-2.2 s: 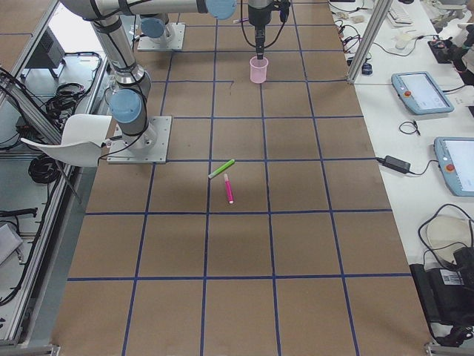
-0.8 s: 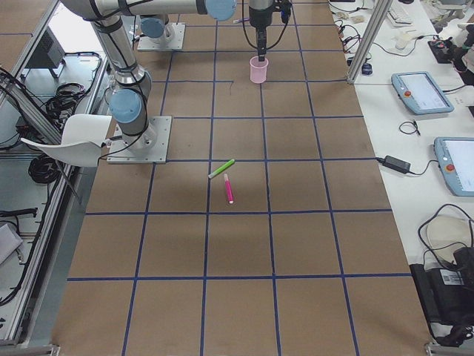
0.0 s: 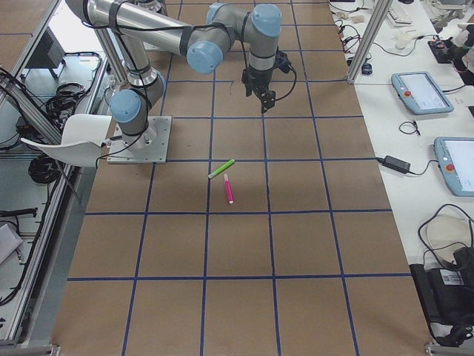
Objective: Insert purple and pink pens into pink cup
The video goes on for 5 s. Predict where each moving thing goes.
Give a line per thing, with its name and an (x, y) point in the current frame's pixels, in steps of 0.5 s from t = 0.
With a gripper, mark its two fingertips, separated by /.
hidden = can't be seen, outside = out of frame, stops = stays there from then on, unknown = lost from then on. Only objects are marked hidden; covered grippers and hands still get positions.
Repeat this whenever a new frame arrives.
pink pen: (228, 188) (228, 188) (228, 188) (228, 188) (228, 188) (228, 188) hidden hidden hidden hidden (252, 133)
left gripper: (264, 112)/(248, 96) (259, 136)/(239, 126) (253, 160)/(229, 157) (244, 178)/(222, 181) (240, 186)/(220, 189) (239, 189)/(220, 192) (235, 191)/(223, 193) (232, 190)/(227, 190) (240, 174)/(235, 174) (247, 158)/(242, 158) (254, 137)/(249, 137)

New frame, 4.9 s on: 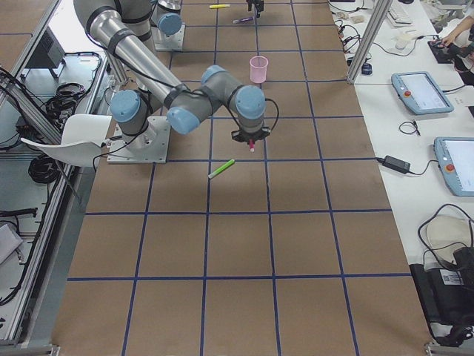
pink pen: (251, 139) (254, 92) (256, 76) (258, 63) (260, 53) (259, 56) (258, 60) (258, 64) (259, 67) stops
purple pen: (243, 20) hidden hidden hidden hidden hidden (263, 8) (264, 9) (265, 10) (266, 13) (270, 23)
left gripper: (254, 144)/(249, 144) (257, 94)/(252, 94) (258, 77)/(254, 77) (260, 63)/(256, 63) (261, 52)/(257, 52) (260, 54)/(256, 55) (260, 57)/(255, 58) (260, 59)/(254, 60) (266, 55)/(252, 57) (270, 52)/(250, 54) (266, 51)/(247, 48)
right gripper: (258, 17)/(250, 11) (255, 21)/(248, 15) (256, 18)/(250, 13) (257, 14)/(253, 10) (259, 10)/(256, 7) (267, 8)/(264, 5) (273, 6)/(271, 4) (274, 7)/(272, 5) (275, 8)/(273, 5) (277, 10)/(275, 8) (281, 20)/(279, 17)

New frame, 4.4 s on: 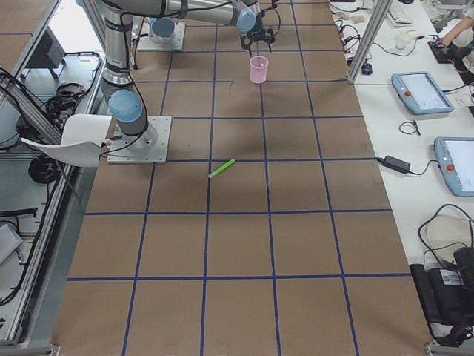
purple pen: (265, 10) (269, 21) (274, 31) (271, 44) (266, 53) (265, 54) (264, 55) (264, 56) (265, 57) (263, 61) (261, 64)
left gripper: (270, 52)/(250, 55) (267, 51)/(248, 49) (264, 50)/(246, 44) (258, 48)/(246, 40) (251, 47)/(248, 38) (249, 47)/(246, 39) (248, 47)/(246, 39) stops
right gripper: (276, 8)/(274, 6) (280, 17)/(278, 15) (284, 27)/(282, 24) (282, 38)/(280, 35) (278, 46)/(276, 43) (276, 47)/(275, 44) (275, 48)/(274, 45) (275, 49)/(273, 46) (275, 50)/(274, 47) (276, 50)/(273, 45) (276, 42)/(271, 37)

